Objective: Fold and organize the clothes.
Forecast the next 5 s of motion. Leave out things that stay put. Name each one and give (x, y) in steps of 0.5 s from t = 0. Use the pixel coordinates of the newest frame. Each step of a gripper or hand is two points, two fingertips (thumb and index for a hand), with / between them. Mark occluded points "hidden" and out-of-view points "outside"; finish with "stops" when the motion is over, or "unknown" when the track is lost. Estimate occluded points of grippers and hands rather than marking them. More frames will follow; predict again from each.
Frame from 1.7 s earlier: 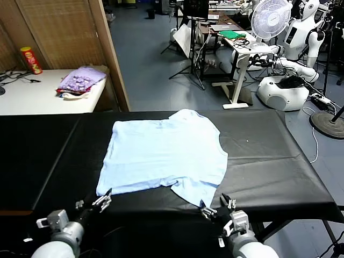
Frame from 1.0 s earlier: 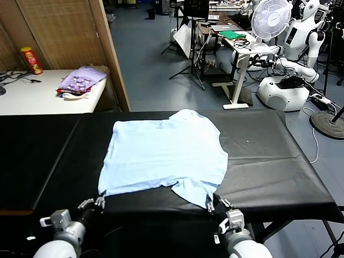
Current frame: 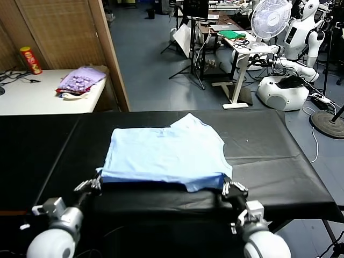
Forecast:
light blue T-shirt: (168, 154) (166, 151) (164, 149) (164, 149) (164, 150) (163, 154) (160, 164) stops
robot's left gripper: (101, 171)/(103, 170) (102, 160)/(104, 160) (102, 159)/(104, 159) (97, 165)/(115, 164) (99, 174)/(111, 172) (98, 176)/(100, 176) (88, 187)/(91, 187) (70, 176)/(93, 178) (96, 147)/(114, 146) (103, 143)/(119, 141) (109, 141)/(115, 140)
robot's right gripper: (218, 161)/(216, 161) (209, 150)/(208, 151) (213, 146)/(207, 149) (227, 163)/(210, 169) (221, 170)/(219, 170) (226, 178)/(225, 178) (231, 187)/(218, 190) (233, 151)/(213, 155) (215, 127)/(198, 131) (203, 129)/(188, 133) (194, 131)/(191, 131)

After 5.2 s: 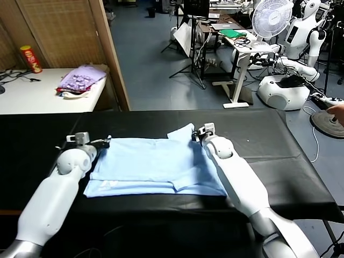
light blue T-shirt: (158, 164) (154, 163) (152, 170) (151, 175) (151, 174) (151, 173) (150, 173) (150, 173) (151, 173) (138, 172) (117, 172)
human hand: (326, 111)/(334, 117) outside outside outside outside (335, 125)/(341, 128) (333, 122)/(338, 125) outside outside (336, 131)/(341, 136) outside
robot's left gripper: (110, 139)/(112, 139) (103, 137)/(105, 137) (96, 154)/(98, 154) (90, 165)/(95, 166) (89, 161)/(108, 161) (93, 161)/(103, 160) (95, 154)/(97, 154) (80, 165)/(99, 161) (86, 178)/(98, 175) (76, 170)/(78, 170) (71, 158)/(73, 158)
robot's right gripper: (193, 127)/(192, 127) (202, 135)/(200, 135) (206, 155)/(204, 155) (213, 153)/(202, 156) (215, 147)/(198, 151) (206, 149)/(203, 150) (208, 145)/(200, 147) (216, 146)/(198, 149) (213, 144)/(194, 148) (214, 142)/(195, 146) (216, 145)/(196, 148)

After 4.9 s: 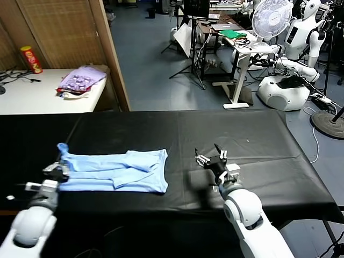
light blue T-shirt: (113, 172) (131, 170) (132, 171) (133, 171) (133, 171) (124, 171) (86, 164) (89, 165) (109, 169) (112, 170) (121, 166)
robot's left gripper: (56, 157)/(59, 158) (130, 155)/(132, 155) (146, 155)/(149, 155) (118, 160)/(135, 155) (96, 170)/(110, 161) (102, 168)/(105, 166) (66, 156)/(69, 156) (82, 144)/(84, 144) (141, 156)/(156, 161) (130, 150)/(152, 158) (118, 156)/(140, 161)
robot's right gripper: (214, 144)/(195, 148) (220, 148)/(201, 151) (215, 149)/(195, 153) (211, 150)/(192, 154) (211, 150)/(192, 155) (211, 150)/(192, 154) (215, 153)/(196, 157) (214, 155)/(195, 159) (194, 159)/(176, 164) (158, 164)/(143, 167) (151, 157)/(150, 157)

